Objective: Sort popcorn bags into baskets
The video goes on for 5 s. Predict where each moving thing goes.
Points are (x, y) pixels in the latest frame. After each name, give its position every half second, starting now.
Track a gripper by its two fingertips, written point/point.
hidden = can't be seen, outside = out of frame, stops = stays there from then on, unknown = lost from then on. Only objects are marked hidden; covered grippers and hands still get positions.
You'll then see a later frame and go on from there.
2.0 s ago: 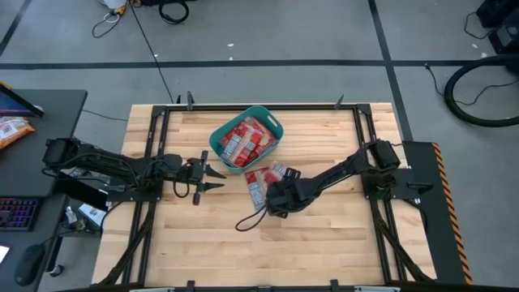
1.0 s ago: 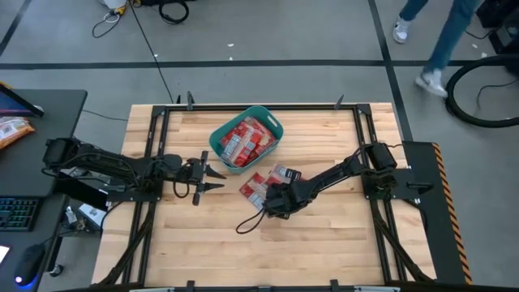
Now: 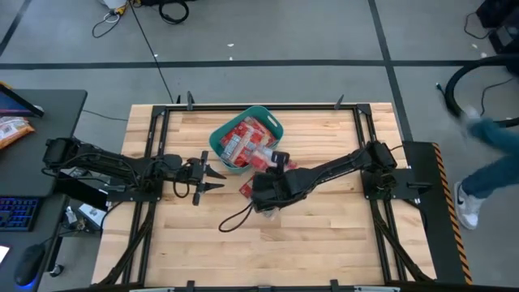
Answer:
red popcorn bag: (270, 161) (244, 142) (243, 139) (247, 140) stops
robot's left gripper: (227, 179)/(226, 186) (226, 182)/(225, 189) (224, 185)/(223, 192) (225, 185)/(223, 192) (225, 184)/(223, 191) (228, 192)/(227, 198) (239, 195)/(238, 202) (237, 209)/(236, 215) (254, 209)/(252, 219) (251, 210)/(250, 215) (248, 216)/(248, 217)
robot's right gripper: (268, 170)/(268, 170) (250, 148)/(249, 147) (252, 133)/(253, 128) (250, 153)/(251, 145) (258, 199)/(259, 192) (282, 207)/(283, 200) (281, 206)/(283, 199) (267, 213)/(268, 206) (271, 205)/(274, 199) (272, 209)/(275, 203) (275, 216)/(277, 209)

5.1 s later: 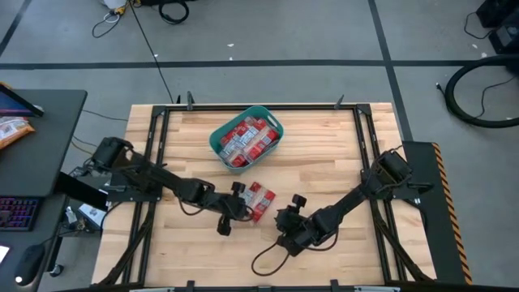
red popcorn bag: (255, 202) (254, 187) (251, 152) (247, 130) stops
robot's left gripper: (248, 215)/(248, 215) (256, 195)/(256, 195) (264, 161)/(264, 162) (253, 127)/(252, 127) (232, 122)/(232, 127) (237, 155)/(237, 161) (221, 166)/(220, 171) (205, 166)/(204, 172) (198, 168)/(197, 173) (195, 162)/(195, 168) (195, 157)/(195, 162)
robot's right gripper: (275, 218)/(278, 211) (276, 217)/(279, 210) (276, 216)/(279, 210) (276, 216)/(279, 209) (275, 214)/(278, 208) (289, 193)/(291, 189) (296, 179)/(299, 174) (310, 156)/(313, 152) (317, 156)/(318, 153) (320, 158)/(322, 155) (321, 155)/(322, 152)

